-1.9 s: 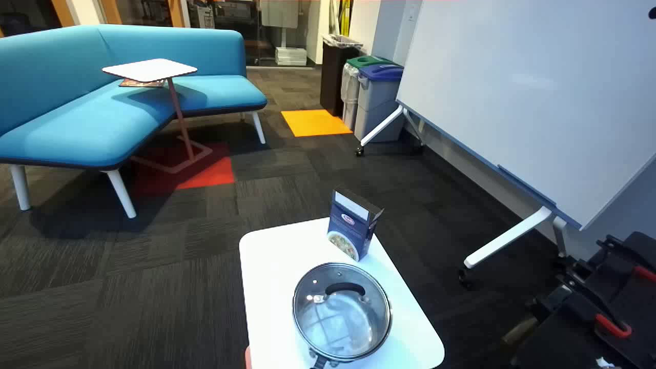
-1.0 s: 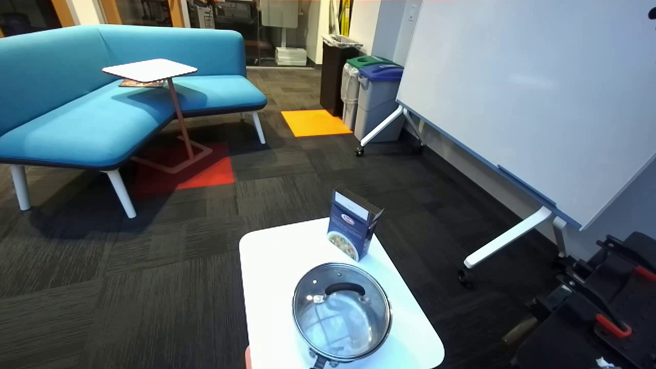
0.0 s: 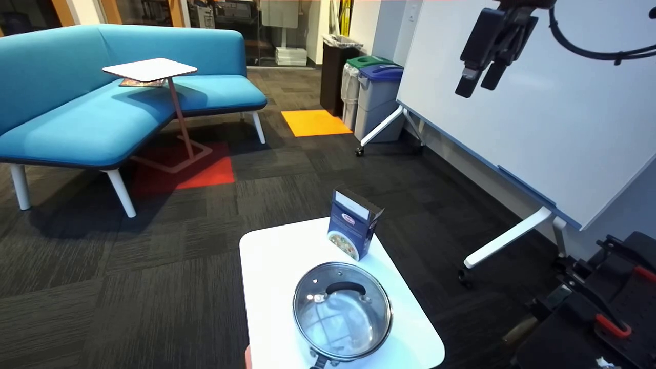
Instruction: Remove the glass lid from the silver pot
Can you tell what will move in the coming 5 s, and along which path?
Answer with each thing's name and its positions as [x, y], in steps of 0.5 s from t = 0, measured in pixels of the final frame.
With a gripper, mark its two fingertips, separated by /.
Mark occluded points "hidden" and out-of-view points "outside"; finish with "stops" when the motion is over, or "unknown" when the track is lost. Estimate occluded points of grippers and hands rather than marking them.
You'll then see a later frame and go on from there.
gripper: [485, 87]/[462, 94] [475, 90]/[456, 99] [433, 156]/[435, 184] [377, 225]/[393, 266] [343, 252]/[359, 292] [346, 252]/[359, 292] [350, 259]/[363, 300] [350, 279]/[362, 313] [351, 297]/[354, 307] [349, 298]/[352, 305] [346, 290]/[348, 297]

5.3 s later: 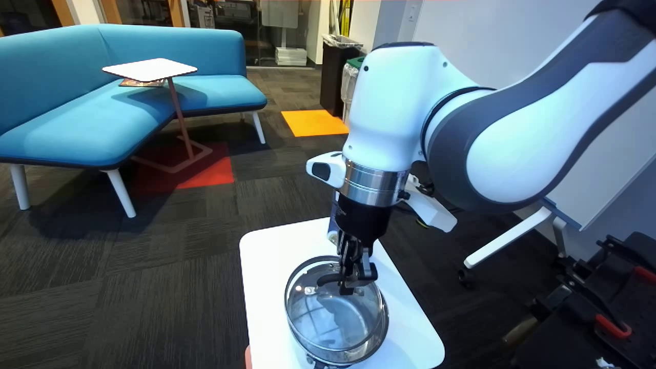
glass lid with black handle: [333, 302] [318, 267] [303, 231] [293, 210] [287, 219] [273, 228] [263, 235] [262, 245] [263, 253] [265, 258] [268, 258]
gripper: [342, 284]/[344, 291] [333, 261]/[335, 268] [315, 207]/[314, 213] [302, 199]/[301, 204] [298, 210]/[296, 215] [282, 220]/[279, 224] [271, 226]/[267, 229] [269, 239]/[265, 242] [268, 247]/[264, 250] [271, 250]/[267, 254] [273, 250]/[269, 253]

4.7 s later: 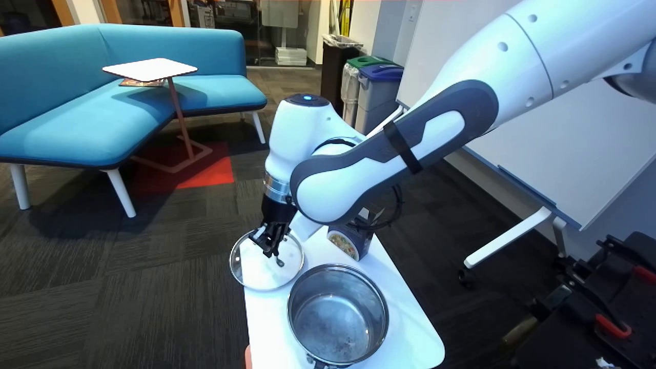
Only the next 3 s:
gripper: [272, 250]/[268, 254] [275, 250]/[271, 253] [282, 249]/[278, 252] [287, 244]/[273, 256] [282, 223]/[253, 244] [291, 191]/[258, 212] [331, 159]/[299, 179]

